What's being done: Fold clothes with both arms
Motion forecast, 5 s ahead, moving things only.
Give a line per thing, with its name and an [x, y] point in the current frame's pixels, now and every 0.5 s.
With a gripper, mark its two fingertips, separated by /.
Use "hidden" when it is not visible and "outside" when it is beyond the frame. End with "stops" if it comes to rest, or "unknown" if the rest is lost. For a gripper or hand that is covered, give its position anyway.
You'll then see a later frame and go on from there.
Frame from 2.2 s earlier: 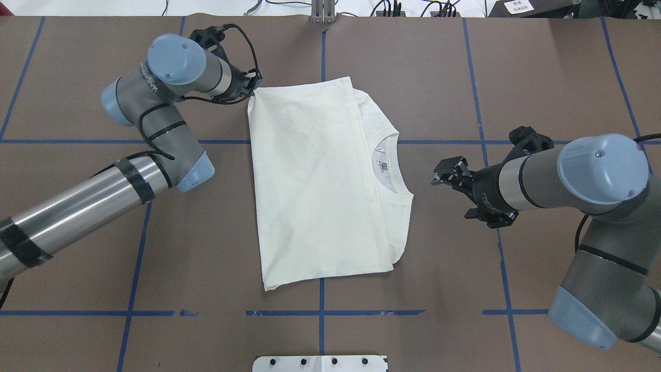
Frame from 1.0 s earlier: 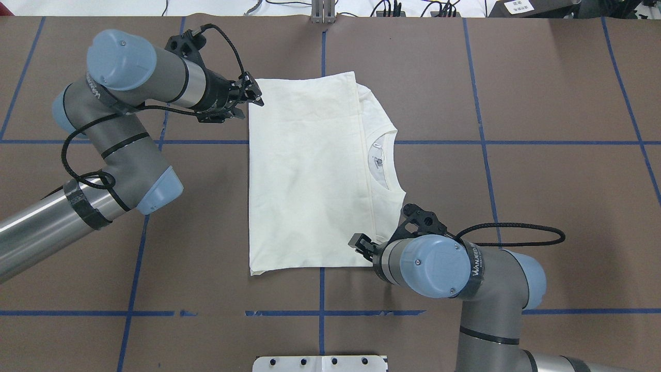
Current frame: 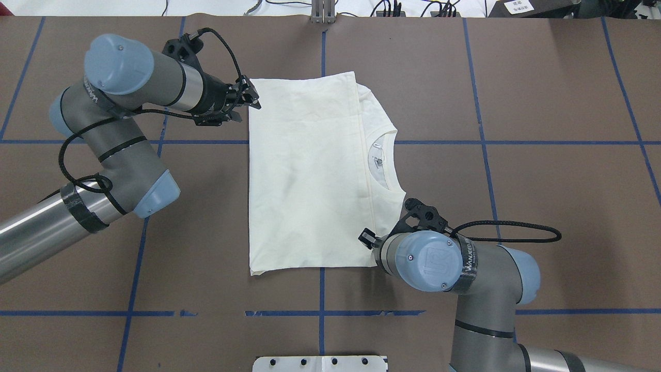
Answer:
white t-shirt: [321, 174] [321, 174] [323, 178] [328, 191] [329, 194] [329, 194] [329, 194] [329, 195] [330, 206] [329, 193] [331, 174]
robot's left gripper: [241, 117]/[258, 105] [239, 118]/[257, 106] [245, 133]/[262, 120] [264, 208]/[282, 194] [261, 275]/[279, 260] [251, 294]/[272, 276] [254, 302]/[269, 289] [262, 297]/[263, 296] [264, 301]/[264, 300] [277, 258]/[277, 257] [265, 162]/[265, 162]
robot's right gripper: [375, 248]/[383, 254] [372, 247]/[372, 247] [377, 253]/[377, 253] [387, 274]/[387, 274] [388, 276]/[388, 276] [387, 276]/[387, 276] [387, 275]/[387, 276] [387, 275]/[387, 275] [392, 275]/[392, 276] [397, 237]/[398, 237] [386, 147]/[386, 147]

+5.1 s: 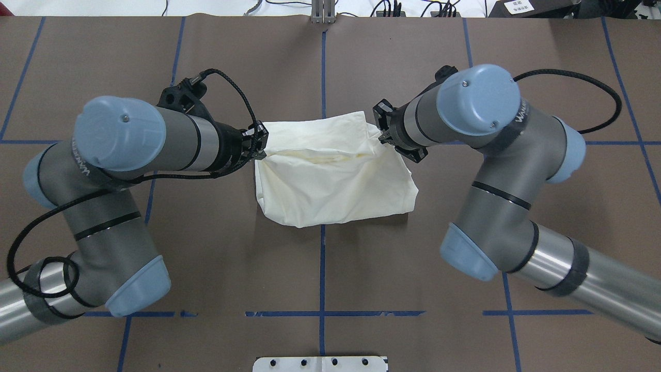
white t-shirt: [332, 172] [328, 165] [326, 161] stops
robot's left gripper: [262, 154]/[263, 153] [261, 126]/[261, 125] [257, 119]/[258, 118] [251, 111]/[259, 106] [256, 139]/[256, 139] [269, 163]/[269, 163] [275, 188]/[275, 188] [268, 216]/[268, 216] [267, 214]/[267, 214] [260, 174]/[263, 173] [256, 163]/[265, 159]
robot's right gripper: [383, 139]/[383, 139] [371, 115]/[371, 115] [369, 116]/[369, 116] [368, 116]/[368, 116] [369, 115]/[369, 115] [370, 115]/[370, 115] [370, 115]/[370, 115] [372, 113]/[372, 113] stops

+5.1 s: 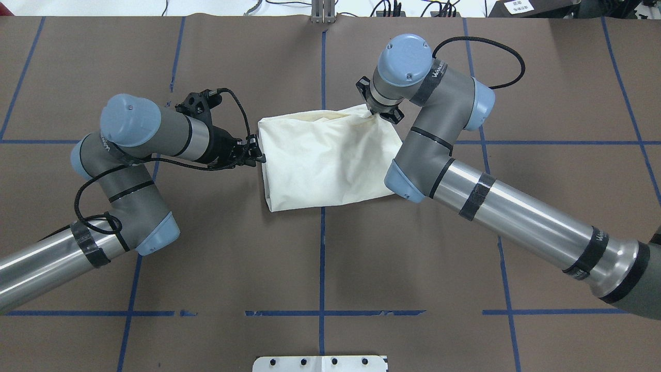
robot's left gripper: [256, 162]/[265, 158] [259, 154]/[268, 151] [263, 152]/[268, 150] [266, 145]/[266, 145] [261, 142]/[261, 142] [260, 133]/[265, 131] [237, 129]/[264, 110] [213, 122]/[240, 102] [146, 114]/[175, 110] [38, 109]/[68, 122] outside
robot's right gripper: [373, 110]/[374, 111] [372, 109]/[372, 109] [373, 107]/[373, 107] [375, 105]/[375, 105] [377, 106]/[377, 106] [371, 96]/[384, 108] [366, 108]/[394, 132] [389, 137]/[419, 160] [453, 139]/[488, 152] [571, 138]/[610, 136] outside

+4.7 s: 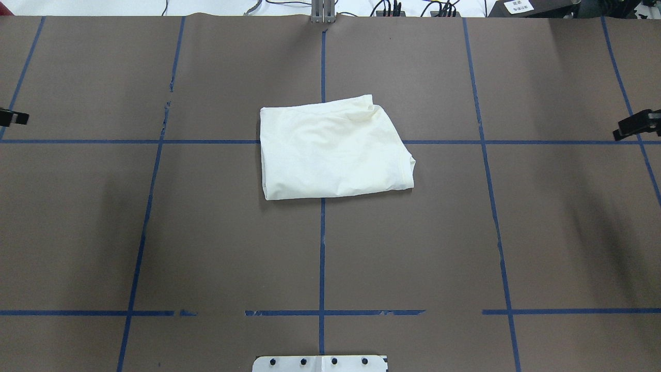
robot's left gripper: [2, 106]/[33, 121] outside outside outside outside outside outside outside stops
robot's right gripper: [610, 137]/[649, 133] outside outside outside outside outside outside outside outside stops

